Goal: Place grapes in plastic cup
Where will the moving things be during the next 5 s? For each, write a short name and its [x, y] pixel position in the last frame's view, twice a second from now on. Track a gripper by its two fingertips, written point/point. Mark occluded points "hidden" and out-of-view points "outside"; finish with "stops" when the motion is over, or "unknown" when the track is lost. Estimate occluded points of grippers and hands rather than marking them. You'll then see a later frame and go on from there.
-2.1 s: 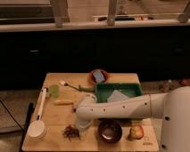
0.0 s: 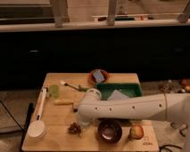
bunch of dark red grapes: [75, 129] [75, 128] [75, 126] [76, 125] [76, 124] [76, 123] [76, 122] [75, 122] [74, 122] [74, 122] [73, 122]
robot's right gripper: [80, 130]/[79, 128] [82, 128]/[81, 127] [82, 126]/[81, 125] [82, 125]/[81, 124] [82, 123]/[81, 122] [82, 122]/[81, 121] [81, 122]/[80, 120] [80, 121]/[79, 120] [80, 120]/[78, 119] [78, 120]/[77, 119] [78, 119]/[77, 119]

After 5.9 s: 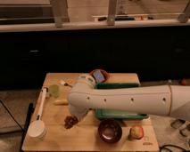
bunch of dark red grapes: [71, 122] [70, 122] [69, 119] [65, 111] [61, 101] [55, 92] [53, 86] [51, 85] stops
robot's right gripper: [77, 120]/[75, 119] [76, 120]/[74, 119] [74, 117]/[73, 116] [70, 108]/[68, 108] [65, 98]/[64, 98] [58, 90]/[57, 90] [57, 83]/[56, 83] [54, 82]/[52, 82] [54, 82]/[52, 81] [54, 82]/[52, 82] [53, 82]/[51, 82]

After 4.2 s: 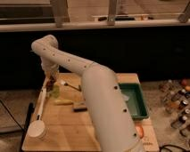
bunch of dark red grapes: [51, 84] [51, 84] [51, 84] [51, 83] [56, 85] [62, 87] stops
green plastic cup: [54, 91] [54, 91] [54, 91] [54, 91] [58, 90] [63, 89] stops
robot's right gripper: [53, 82]/[52, 82] [53, 82]/[52, 82] [55, 83]/[48, 82] [60, 83]/[42, 82] [61, 83]/[41, 81] stops

